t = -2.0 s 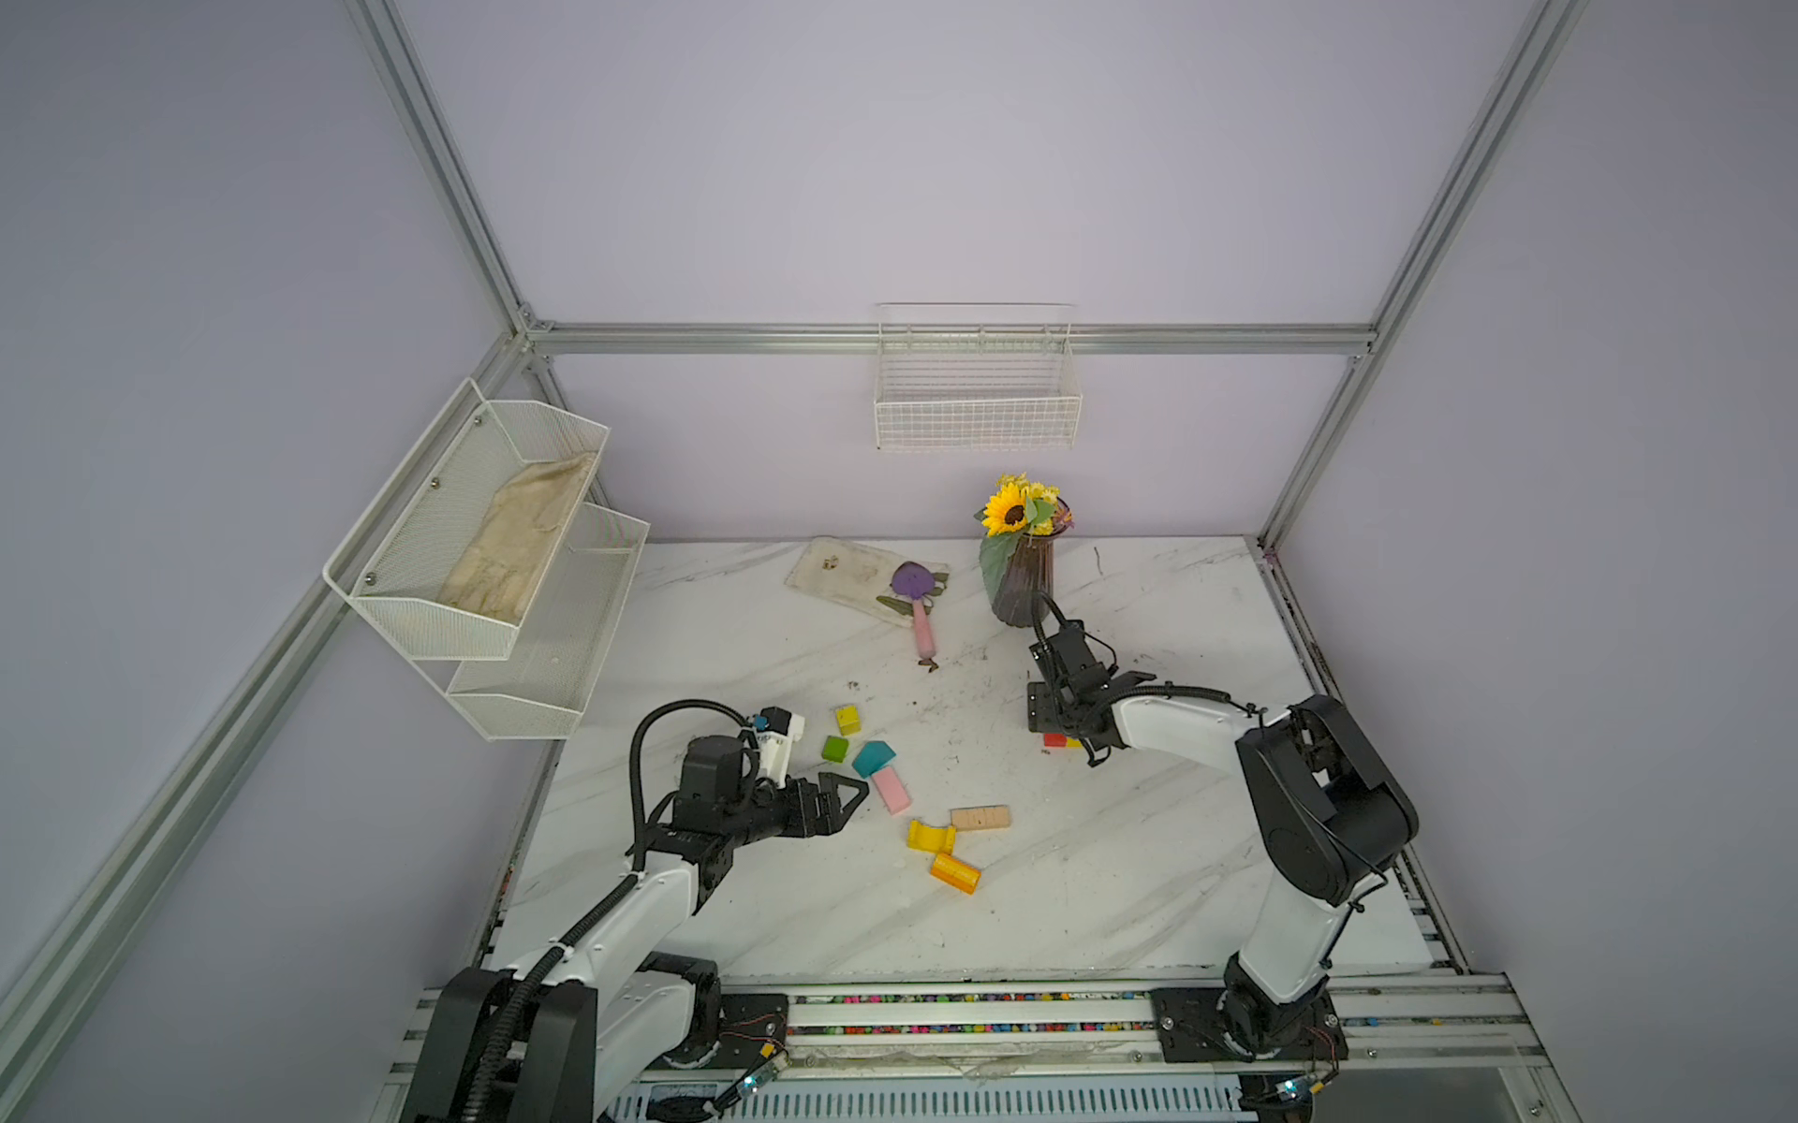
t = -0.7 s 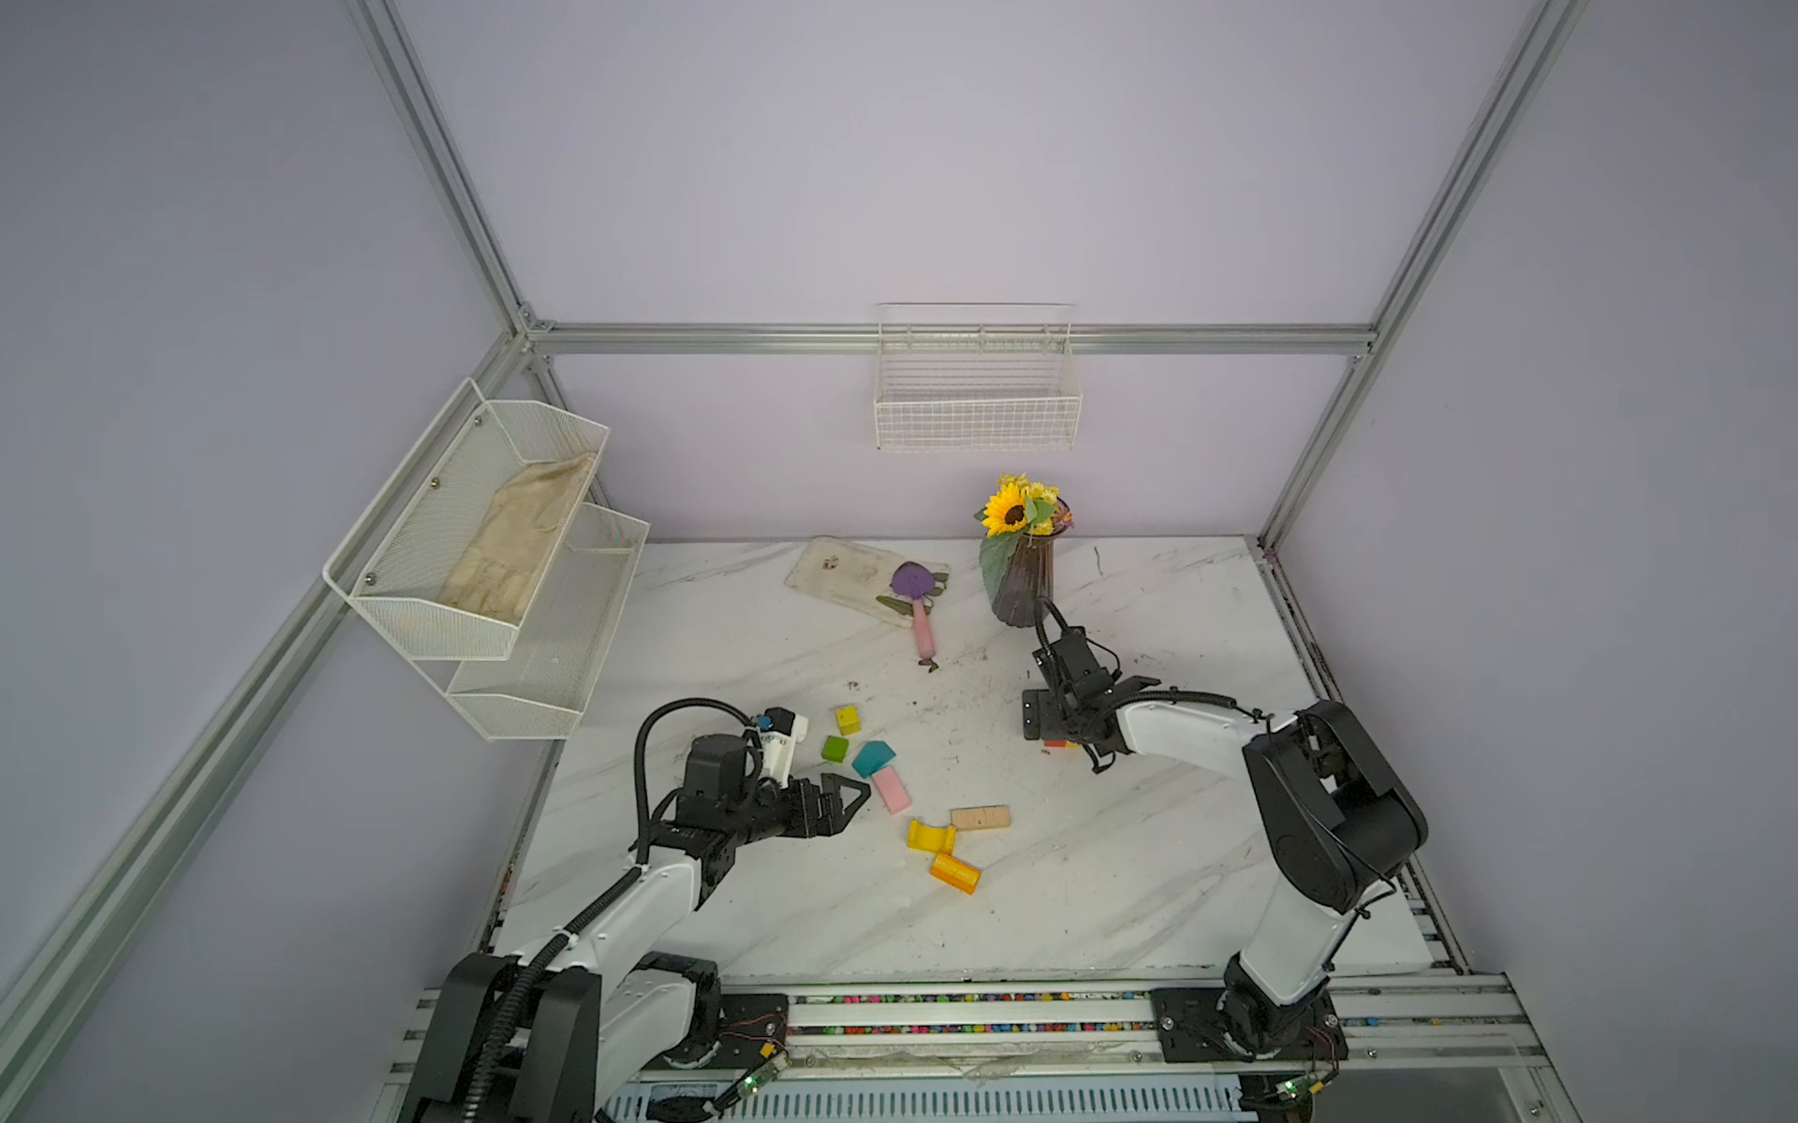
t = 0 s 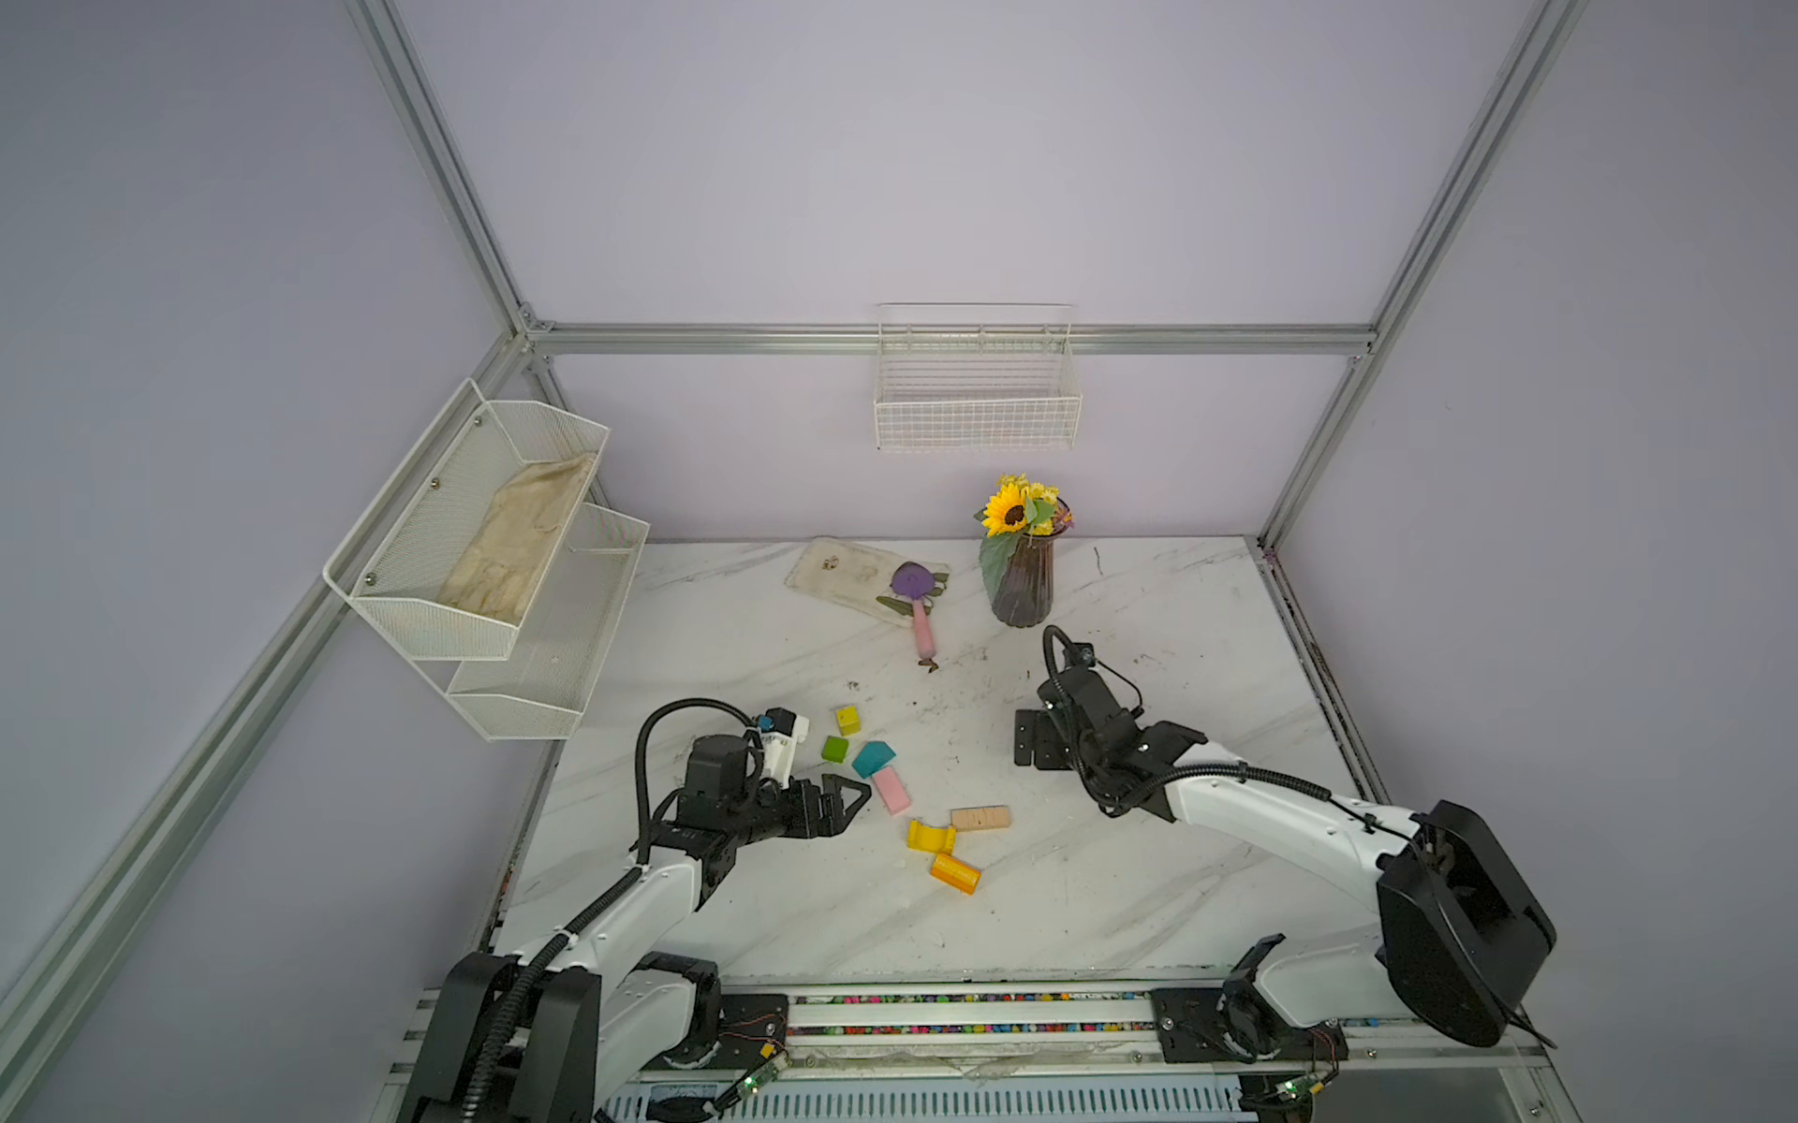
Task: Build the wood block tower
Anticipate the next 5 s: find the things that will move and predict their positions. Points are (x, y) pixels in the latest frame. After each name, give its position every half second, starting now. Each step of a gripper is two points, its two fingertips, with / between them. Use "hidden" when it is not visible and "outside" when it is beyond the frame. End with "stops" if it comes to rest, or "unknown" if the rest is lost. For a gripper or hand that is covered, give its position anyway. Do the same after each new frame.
robot's right gripper: (1018, 725)/(1083, 721) (941, 786)/(999, 771) (940, 792)/(996, 776) (960, 795)/(1012, 783) (966, 799)/(1022, 787) (960, 825)/(1021, 799) (962, 845)/(1015, 817) (965, 842)/(1017, 818) (975, 824)/(1029, 804) (973, 849)/(999, 839) (960, 831)/(979, 825)

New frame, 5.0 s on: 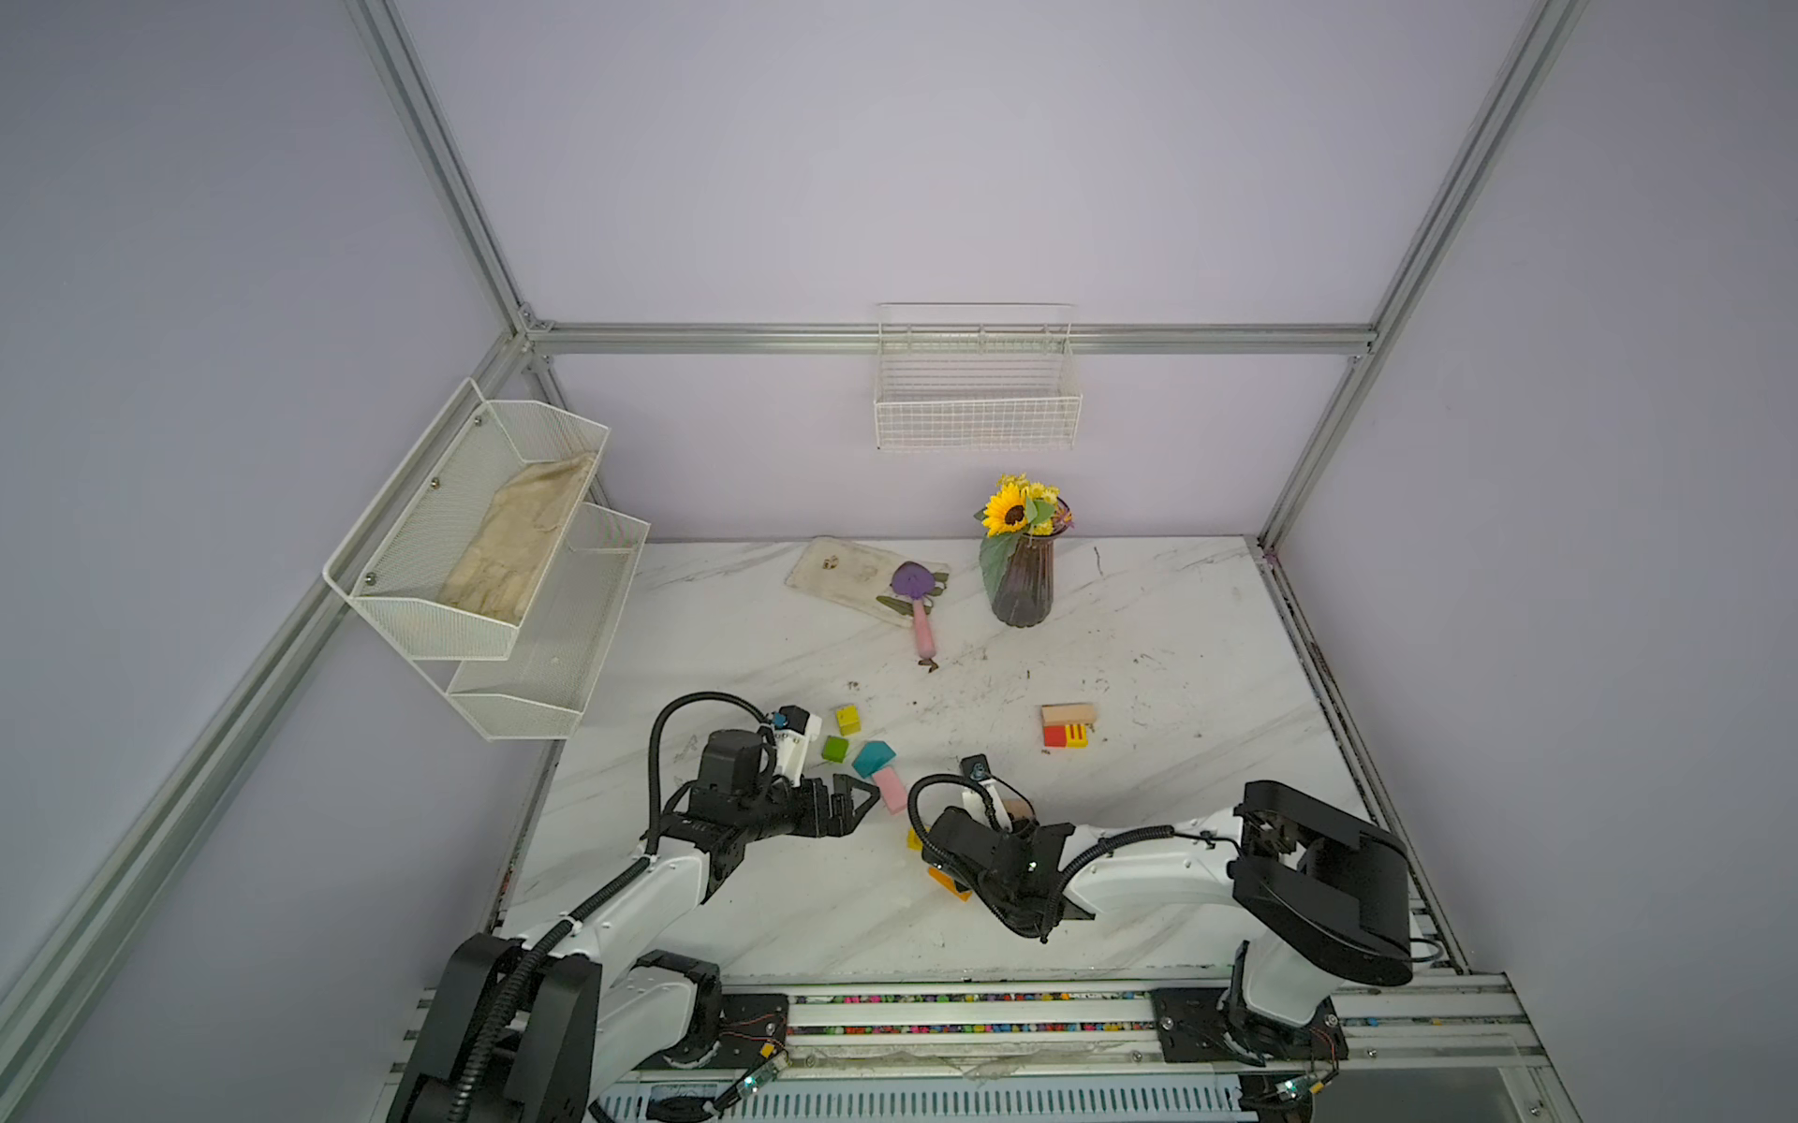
robot's right gripper: (961, 831)/(982, 824) (965, 838)/(1026, 819) (968, 813)/(1034, 802) (986, 816)/(1047, 807) (976, 842)/(1009, 835) (966, 838)/(991, 832) (963, 827)/(1024, 813) (980, 819)/(1045, 805) (976, 813)/(1039, 801) (979, 807)/(1030, 798) (1010, 766)/(1063, 763)

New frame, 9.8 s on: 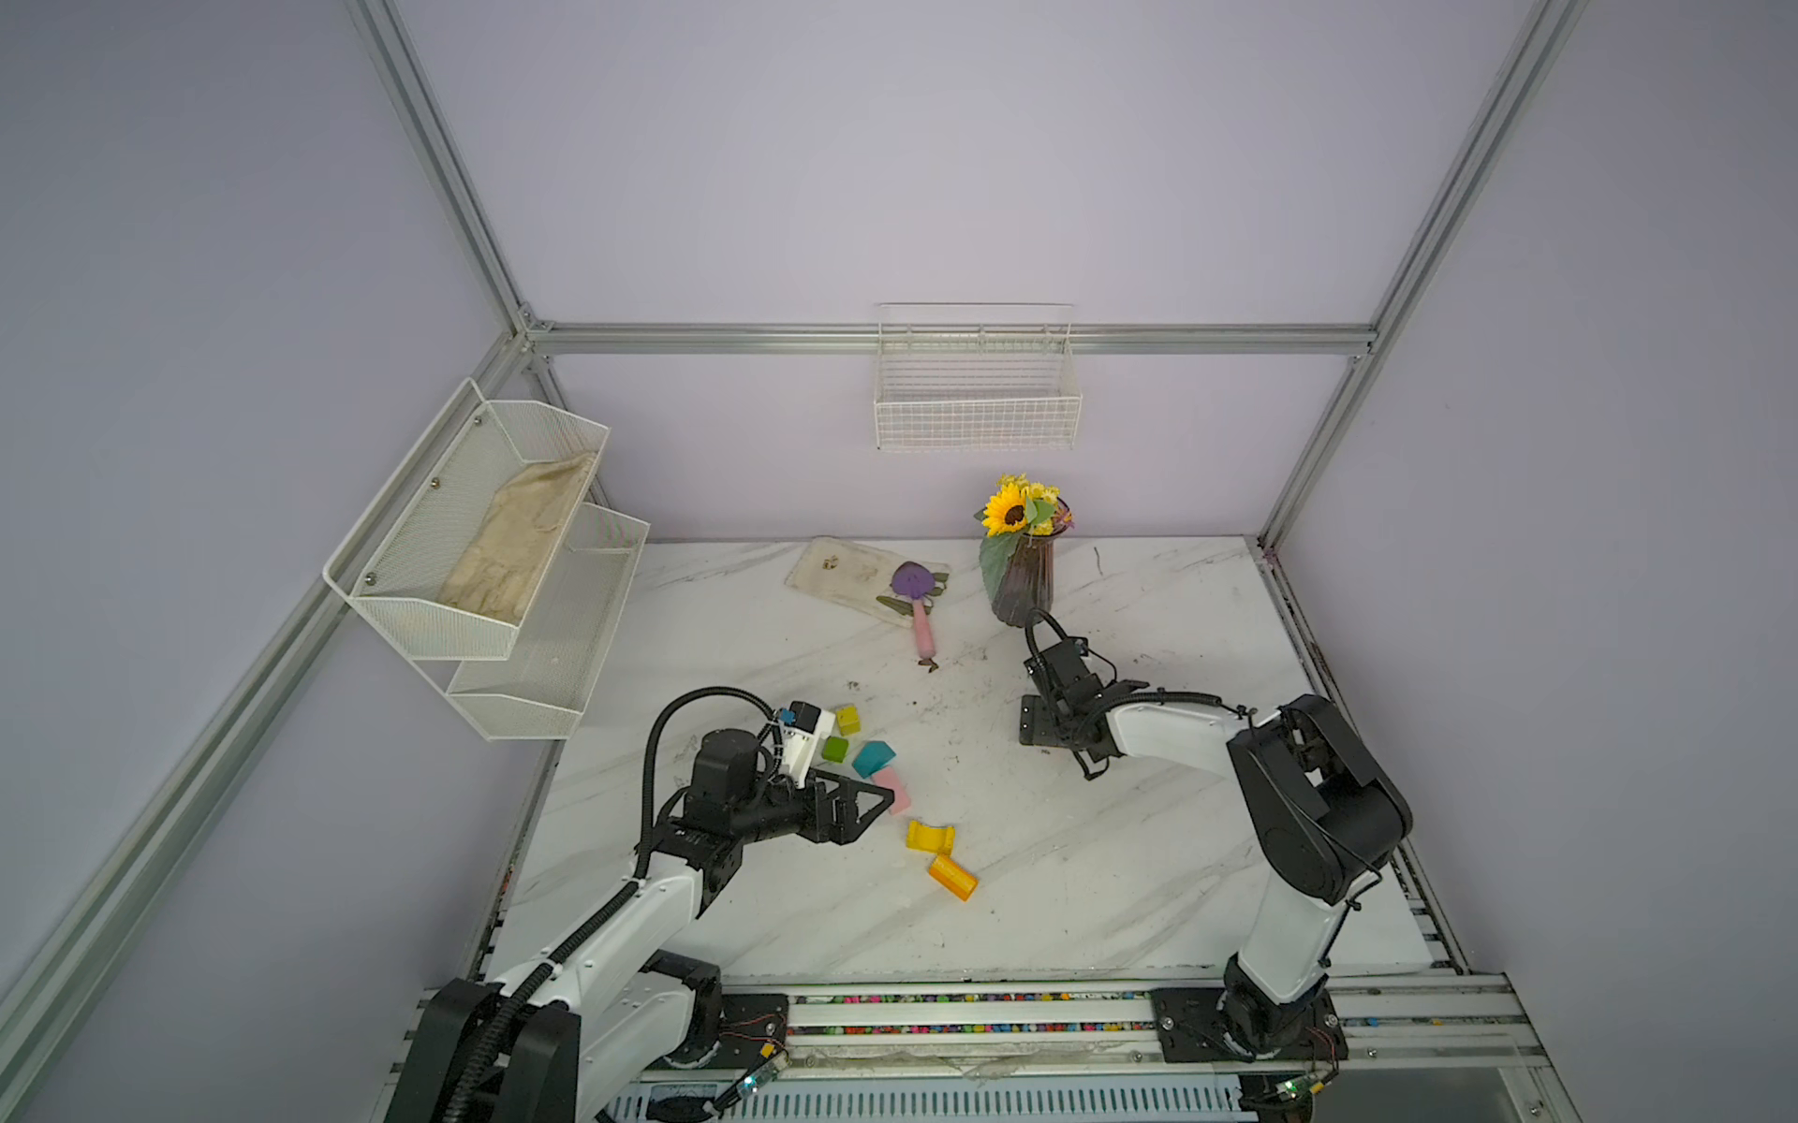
robot's left gripper: (850, 783)/(892, 796) (850, 783)/(892, 796) (850, 783)/(892, 796) (841, 782)/(887, 792) (806, 779)/(863, 782) (793, 764)/(852, 766) (803, 771)/(860, 773) (808, 771)/(864, 774) (835, 770)/(882, 781) stops
robot's right gripper: (1033, 719)/(1090, 720) (1032, 718)/(1089, 719) (1053, 695)/(1116, 699) (982, 743)/(1037, 734) (918, 797)/(960, 783) (878, 805)/(916, 790) (870, 792)/(893, 782) (880, 789)/(898, 781) (946, 738)/(966, 733) (1089, 695)/(1110, 697) (1105, 700)/(1126, 703)

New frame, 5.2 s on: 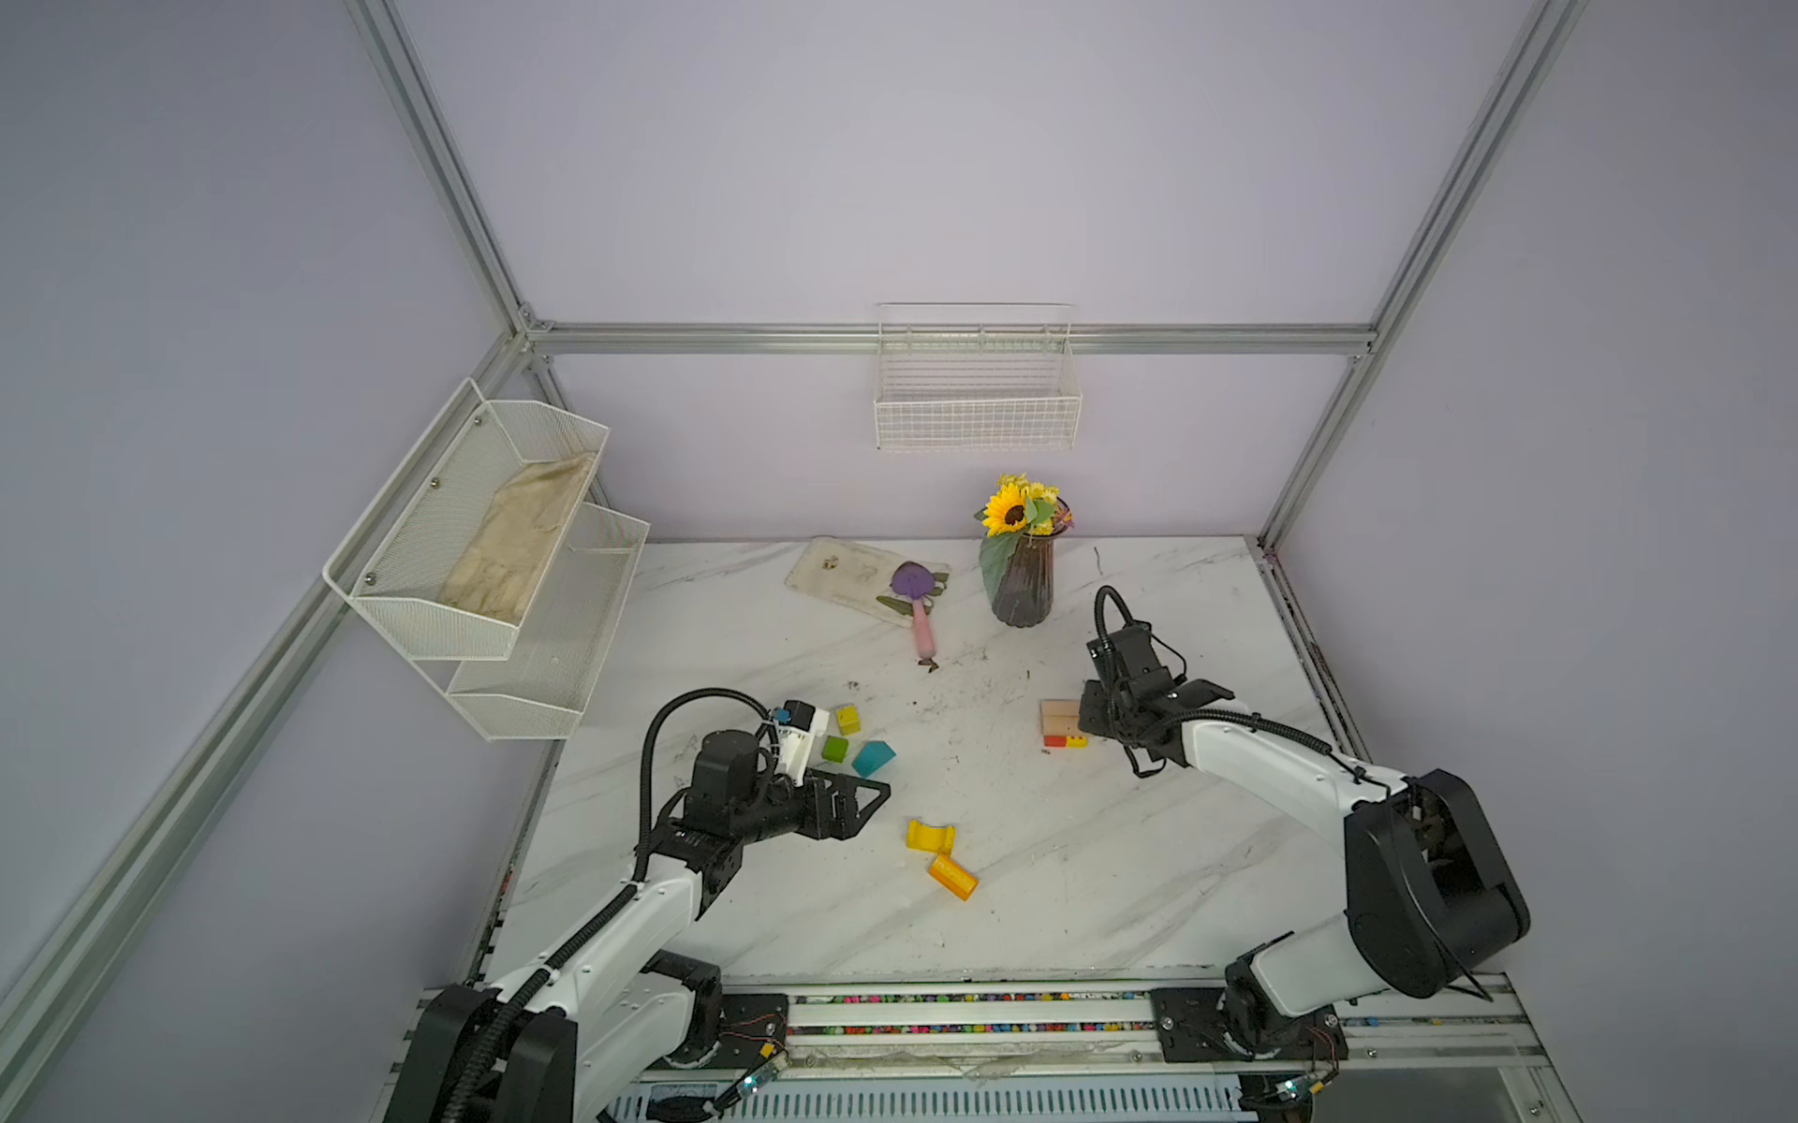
robot's right gripper: (1095, 703)/(1115, 705) (1086, 707)/(1105, 709) (1076, 709)/(1095, 711) (1070, 709)/(1089, 710) (1069, 709)/(1088, 710) (1063, 711)/(1091, 711) (1065, 709)/(1084, 710) (1061, 710)/(1090, 711) (1033, 700)/(1081, 697) (929, 826)/(971, 796) (918, 872)/(949, 844)

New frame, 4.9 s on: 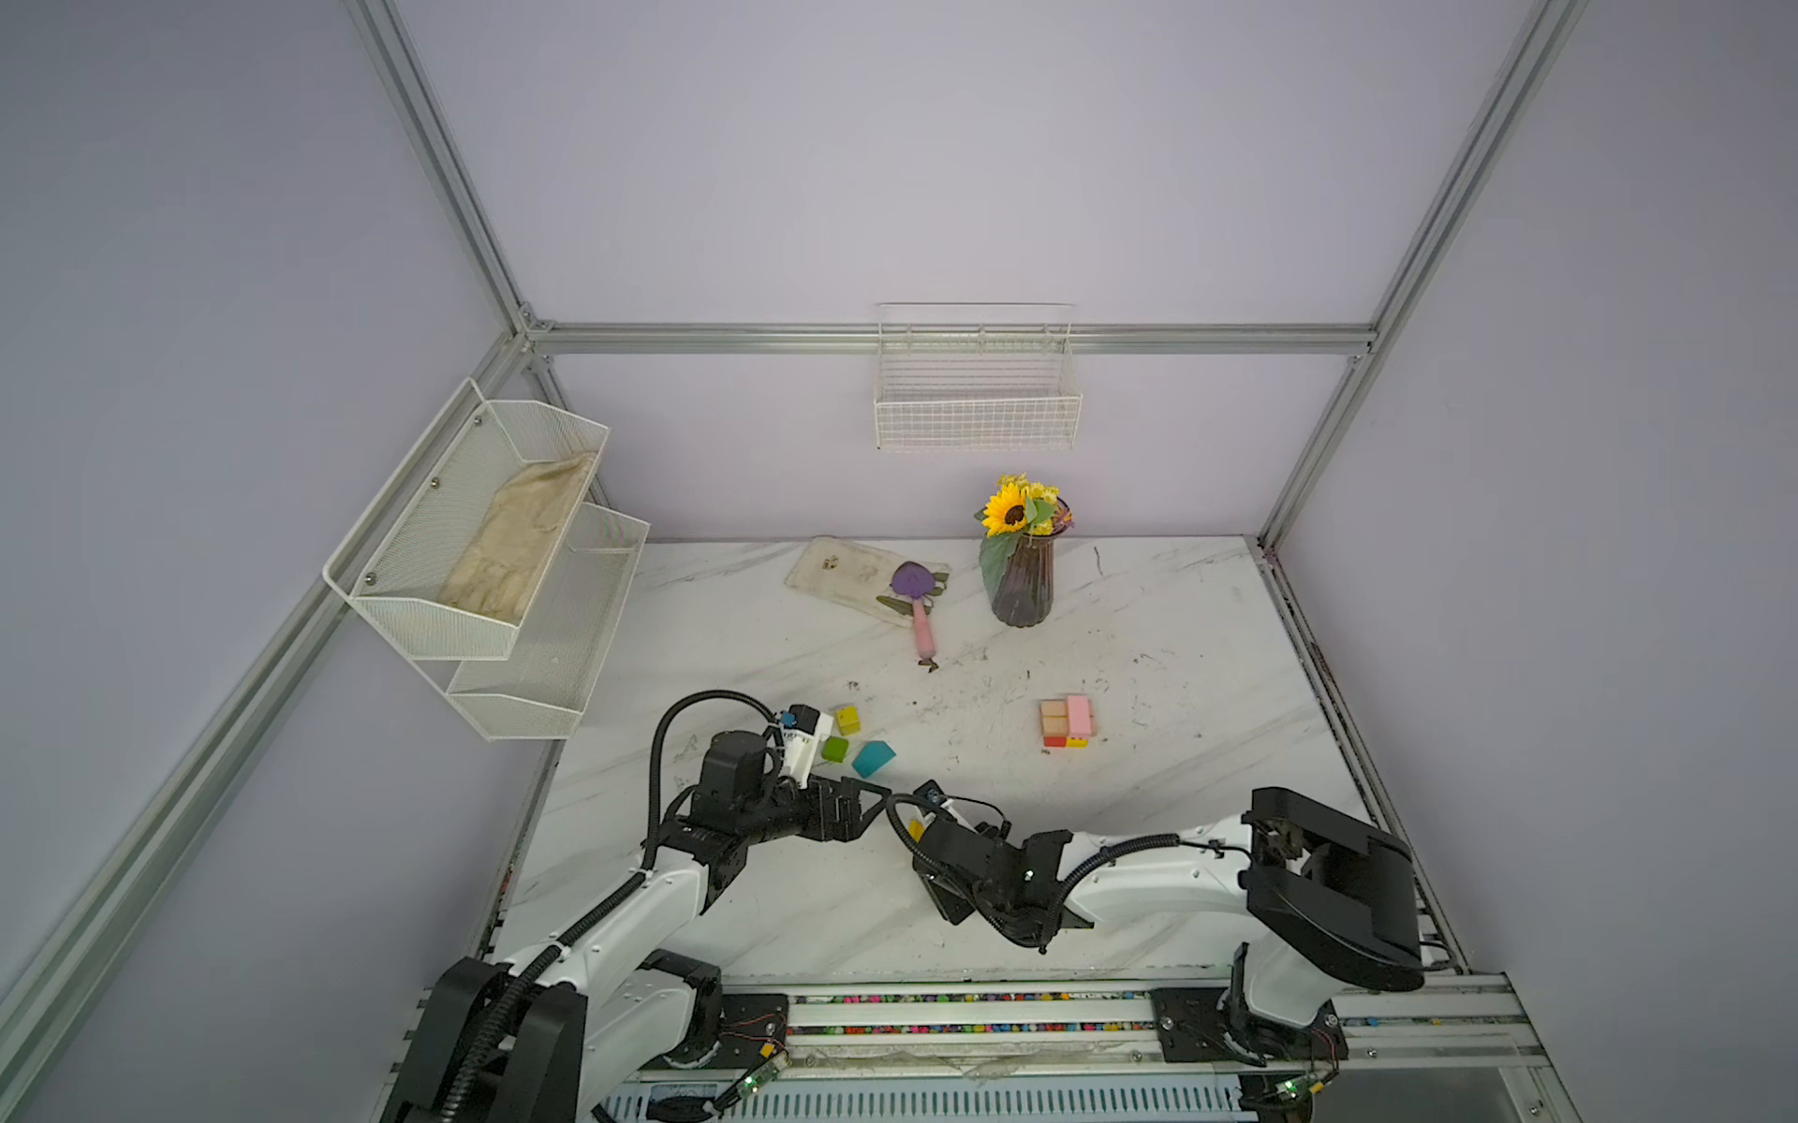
robot's right gripper: (925, 874)/(956, 845) (919, 881)/(950, 851) (928, 882)/(954, 859) (936, 887)/(961, 864) (938, 886)/(960, 865) (939, 881)/(955, 867) (957, 823)/(976, 812) (1008, 750)/(1029, 746) (1005, 704)/(1024, 701) (1031, 704)/(1049, 703) (1039, 706)/(1058, 705)

